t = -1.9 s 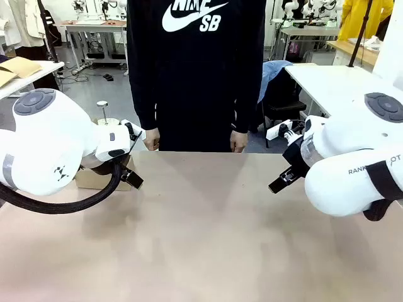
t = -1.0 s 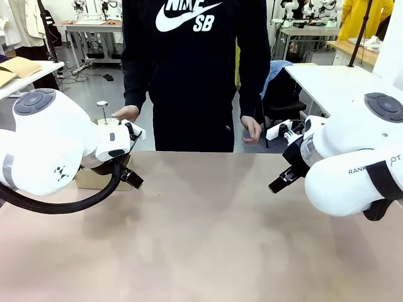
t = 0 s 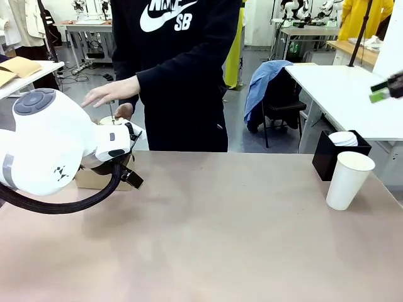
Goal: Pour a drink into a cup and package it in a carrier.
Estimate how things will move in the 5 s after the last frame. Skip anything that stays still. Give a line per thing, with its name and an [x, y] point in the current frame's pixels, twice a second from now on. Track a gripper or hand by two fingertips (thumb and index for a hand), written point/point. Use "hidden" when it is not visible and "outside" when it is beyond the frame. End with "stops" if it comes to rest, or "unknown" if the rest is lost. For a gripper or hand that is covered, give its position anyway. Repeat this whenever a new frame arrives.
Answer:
white paper cup: [348, 180] [348, 180] [348, 180] [348, 180] [348, 180] [348, 180] [348, 180] [348, 180] [343, 174] [332, 158] [279, 135]
glass French press: [118, 140] [118, 140] [118, 140] [118, 140] [118, 140] [118, 140] [118, 140] [118, 140] [118, 139] [120, 138] [133, 124]
hand on the left: [115, 116]/[120, 122] [115, 116]/[121, 122] [116, 116]/[121, 122] [116, 116]/[121, 122] [116, 116]/[121, 122] [116, 117]/[121, 122] [117, 117]/[121, 123] [117, 118]/[121, 123] outside outside [126, 98]/[128, 106]
hand on the right: [94, 101]/[82, 105] [96, 105]/[84, 108] [98, 109]/[85, 110] [99, 111]/[86, 112] [99, 113]/[87, 114] [100, 115]/[89, 116] [102, 117]/[91, 118] [104, 119]/[93, 119] [106, 118]/[95, 119] [108, 116]/[97, 120] [122, 99]/[112, 101]
robot's right gripper: [373, 93]/[371, 99] [401, 133]/outside [393, 154]/[399, 165] [391, 158]/[398, 169] [376, 172]/[381, 187] [364, 176]/[368, 191] [353, 172]/[354, 186] [338, 174]/[339, 188] [336, 176]/[338, 187] [333, 164]/[332, 176] [270, 126]/[263, 135]

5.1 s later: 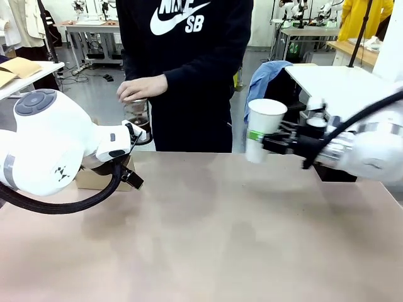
white paper cup: [263, 130] [241, 136] [237, 137] stops
glass French press: [137, 120] [146, 91] [156, 87] [167, 89] [177, 91] [200, 99] [211, 104] stops
hand on the left: [126, 98]/[128, 106] [132, 68]/[132, 78] [143, 63]/[141, 75] [155, 65]/[153, 77] [166, 66]/[165, 79] [193, 74]/[192, 84] [209, 77]/[208, 87] [213, 76]/[212, 87] [218, 75]/[216, 85] stops
hand on the right: [127, 94]/[117, 95] [139, 62]/[129, 63] [153, 57]/[143, 57] [168, 58]/[157, 58] [183, 60]/[172, 58] [203, 68]/[207, 71] [215, 76]/[229, 82] [219, 79]/[234, 87] [221, 79]/[236, 89] stops
robot's right gripper: [256, 124]/[249, 133] [232, 132]/[224, 139] stops

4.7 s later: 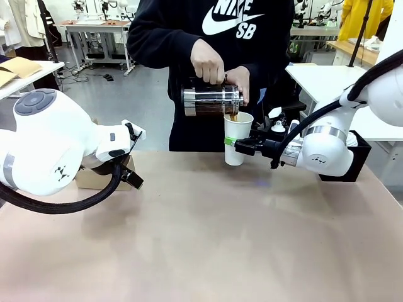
glass French press: [212, 101] [210, 103] [212, 107] [183, 112] [147, 128] [123, 139] [120, 140] stops
white plastic lid: [342, 137] [342, 137] [342, 137] [342, 137] [342, 137] [342, 137] [342, 137] [342, 137] [342, 137] [344, 133] [309, 94]
hand on the left: [224, 73]/[220, 83] [216, 74]/[214, 85] [208, 80]/[205, 91] [177, 82]/[172, 96] [147, 100]/[147, 111] [130, 115]/[134, 123] [130, 120]/[133, 127] [138, 130]/[140, 137] [157, 142]/[154, 148] [184, 149]/[179, 154] [210, 136]/[209, 150]
hand on the right: [224, 79]/[240, 91] [219, 77]/[236, 88] [207, 73]/[225, 81] [177, 70]/[178, 85] [146, 80]/[137, 100] [125, 90]/[112, 112] [150, 101]/[142, 120] [224, 117]/[226, 130] [302, 125]/[309, 136] [348, 127]/[357, 137] [308, 88]/[313, 104]

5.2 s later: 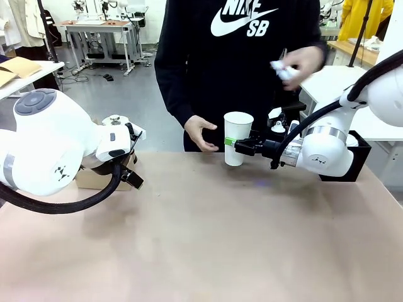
white paper cup: [237, 138] [237, 138] [237, 138] [237, 140] [237, 140] [237, 140] [238, 136] [241, 121] [258, 52] [264, 42] [264, 40]
glass French press: [120, 140] [120, 140] [120, 140] [120, 140] [120, 140] [120, 140] [120, 140] [120, 140] [133, 134] [185, 116] [256, 96]
white plastic lid: [285, 70] [238, 116] [239, 118] [239, 120] [239, 119] [239, 119] [240, 116] [242, 98] [261, 17] [268, 3] [269, 1]
hand on the left: [217, 127]/[218, 148] [225, 125]/[226, 159] [226, 125]/[227, 160] [225, 125]/[227, 160] [196, 137]/[195, 148] [155, 147]/[151, 149] [124, 123]/[128, 129] [119, 115]/[125, 123] [127, 106]/[133, 114] [178, 96]/[178, 109] [247, 78]/[246, 90]
hand on the right: [281, 64]/[284, 83] [231, 118]/[244, 126] [224, 115]/[227, 125] [224, 116]/[230, 122] [253, 124]/[259, 128] outside outside outside [238, 137]/[238, 140] [244, 128]/[243, 132] outside
robot's right gripper: [233, 133]/[225, 140] [233, 133]/[225, 140] [234, 134]/[226, 140] [234, 135]/[226, 141] [233, 134]/[225, 141] [233, 134]/[225, 141] [233, 135]/[225, 141] [237, 114]/[229, 121] [252, 45]/[244, 53] [256, 36]/[249, 43] [257, 35]/[249, 41]

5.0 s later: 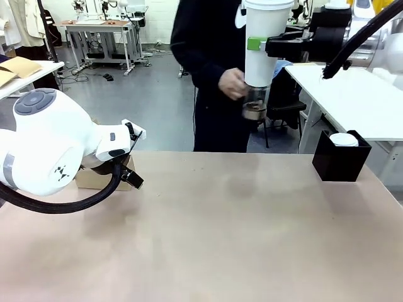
glass French press: [256, 96] [309, 86] [361, 77] [358, 74] [358, 74] [362, 77] [365, 79] stops
brown cardboard cup carrier: [103, 165] [103, 165] [103, 165] [103, 165] [103, 165] [103, 165] [103, 165] [103, 165] [103, 162] [118, 151] [155, 167]
white lidded paper cup: hidden hidden [84, 157] [84, 157] [84, 157] [84, 157] [84, 157] [84, 157] [83, 153] [96, 141] [134, 156]
hand on the left: [247, 78]/[246, 90] [305, 75]/[302, 86] [362, 73]/[357, 82] [357, 72]/[353, 80] [356, 72]/[352, 80] [361, 73]/[356, 80] [364, 74]/[359, 81] [356, 77]/[352, 85] [329, 89]/[324, 96] [302, 107]/[303, 111] [296, 115]/[302, 117]
robot's left gripper: [143, 188]/[123, 173] [143, 187]/[123, 173] [128, 152]/[103, 140] [115, 110]/[84, 102] [107, 124]/[76, 118] [98, 132]/[94, 131] [104, 131]/[94, 130] [101, 133]/[100, 133] [100, 132]/[99, 132] [105, 106]/[105, 106] [167, 128]/[166, 128]

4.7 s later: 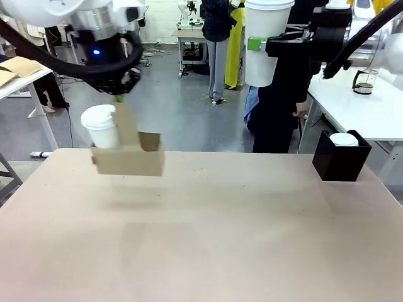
white paper cup: [264, 40] [264, 40] [264, 40] [264, 40] [264, 40] [261, 55] [255, 85] [246, 123] [245, 127] [236, 148] [224, 172]
white plastic lid: [269, 1] [269, 1] [269, 1] [269, 1] [269, 1] [266, 18] [259, 50] [250, 93] [250, 97] [240, 120] [226, 145]
brown cardboard cup carrier: [128, 145] [174, 182] [201, 206] [200, 212] stops
white lidded paper cup: [106, 135] [152, 170] [180, 195] [179, 201] stops
hand on the left: [294, 115]/[300, 117] [298, 115]/[303, 118] [295, 112]/[300, 115] [284, 102]/[290, 105] [255, 96]/[261, 99] [225, 96]/[227, 98] [195, 95]/[192, 99] [191, 96]/[189, 99] [187, 102]/[184, 105] [180, 111]/[178, 114] [171, 123]/[169, 127]
hand on the right: outside outside outside outside [284, 90]/[282, 94] outside outside outside outside outside [234, 120]/[233, 124]
robot's left gripper: [126, 105]/[125, 105] [186, 144]/[185, 144] [206, 169]/[206, 169] [205, 180]/[204, 180] [213, 179]/[200, 178] [218, 160]/[193, 159] [176, 129]/[144, 126] [117, 143]/[101, 130] [117, 146]/[102, 132] [89, 170]/[82, 150] [79, 185]/[80, 162]
robot's right gripper: [257, 35]/[249, 41] [257, 35]/[249, 42] [258, 35]/[250, 42] [258, 35]/[250, 42] [258, 35]/[250, 42] [257, 39]/[250, 46] [241, 78]/[246, 87] [230, 119]/[241, 135] [230, 118]/[241, 133] [216, 149]/[228, 164] [204, 167]/[217, 181]

